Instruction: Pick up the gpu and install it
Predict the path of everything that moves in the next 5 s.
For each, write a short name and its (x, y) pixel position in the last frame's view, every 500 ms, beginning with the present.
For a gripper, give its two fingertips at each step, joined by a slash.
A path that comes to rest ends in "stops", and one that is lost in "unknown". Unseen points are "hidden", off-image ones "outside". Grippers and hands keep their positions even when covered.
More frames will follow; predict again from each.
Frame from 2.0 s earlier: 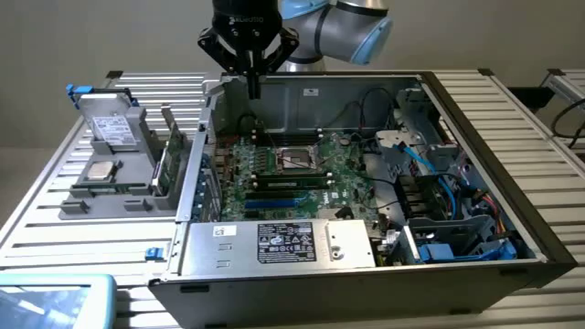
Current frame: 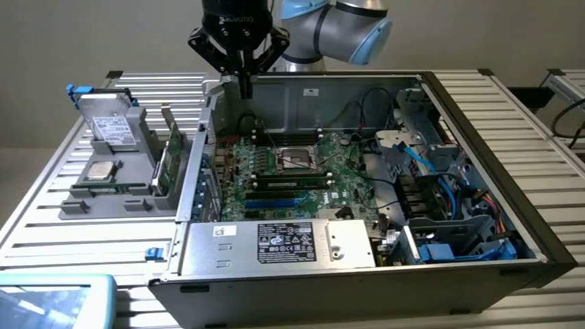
gripper: (245, 93)/(244, 93) (235, 93)/(234, 93) (220, 94)/(219, 94) (204, 94)/(203, 94) (189, 95)/(187, 95) (174, 96)/(172, 96) (162, 97)/(161, 97) (151, 98)/(149, 98) (140, 100)/(139, 100) (135, 100)/(134, 100) (136, 102)/(135, 102)

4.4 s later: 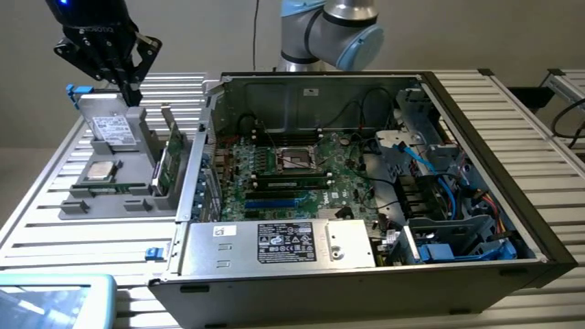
gripper: (135, 100)/(134, 100) (135, 101)/(134, 101) (137, 103)/(136, 103) (137, 103)/(136, 102) (137, 103)/(136, 103) (140, 103)/(132, 103) (145, 103)/(127, 102) (148, 106)/(125, 106) (149, 111)/(127, 111) (151, 110)/(129, 110) (152, 114)/(130, 114)

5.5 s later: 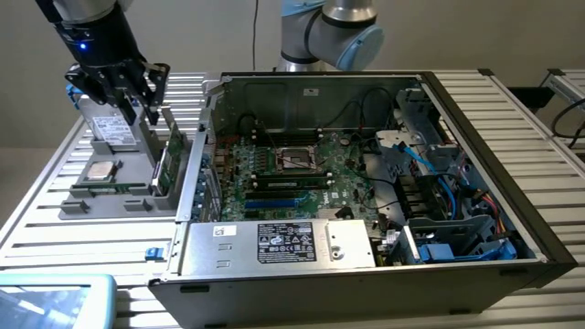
gripper: (154, 119)/(132, 119) (155, 122)/(134, 122) (157, 124)/(136, 124) (158, 128)/(138, 128) (159, 132)/(139, 132) (161, 136)/(141, 136) (162, 141)/(142, 141) (163, 145)/(143, 145) (164, 148)/(144, 149) (166, 150)/(146, 151) (168, 152)/(149, 153)

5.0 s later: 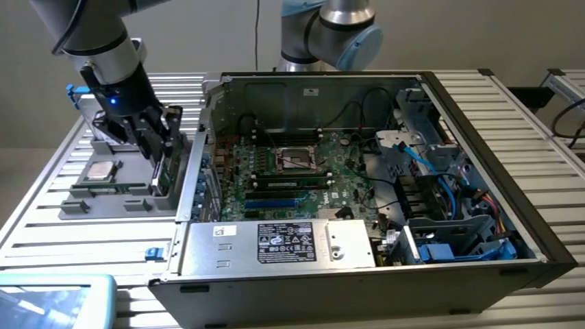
gripper: (168, 152)/(149, 153) (169, 154)/(150, 156) (170, 157)/(151, 158) (171, 159)/(153, 161) (172, 160)/(153, 162) (173, 160)/(154, 161) stops

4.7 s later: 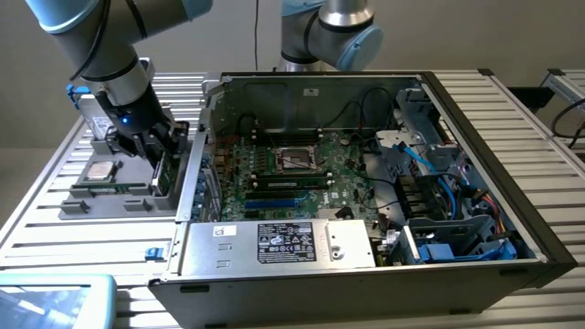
green graphics card: (167, 160) (166, 159) (166, 157) (165, 156) (163, 152) (159, 144) (155, 136) (151, 126) (147, 115) (143, 104) (145, 94)
gripper: (175, 163)/(157, 164) (175, 163)/(158, 165) (172, 164)/(162, 165) (171, 163)/(162, 164) (167, 155)/(157, 156) (163, 146)/(153, 147) (159, 137)/(149, 138) (155, 127)/(144, 128) (151, 116)/(140, 117) (148, 105)/(137, 106) (146, 93)/(134, 93)

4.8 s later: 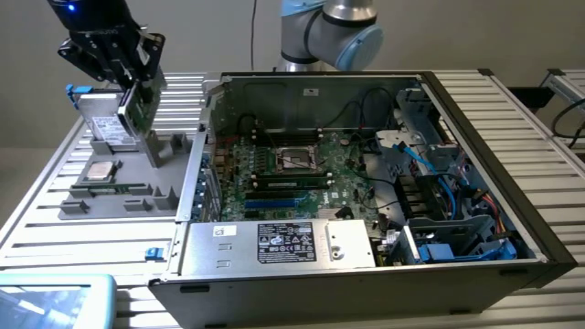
green graphics card: (141, 98) (152, 89) (162, 80) (173, 71) (189, 69) (203, 69) (217, 69) (227, 71) (235, 74) (243, 75) (253, 76)
gripper: (147, 98)/(135, 98) (150, 85)/(138, 85) (162, 72)/(149, 72) (177, 67)/(164, 68) (193, 66)/(180, 67) (208, 66)/(196, 67) (223, 66)/(210, 67) (235, 68)/(223, 68) (241, 72)/(229, 72) (249, 74)/(236, 74) (256, 75)/(244, 75)

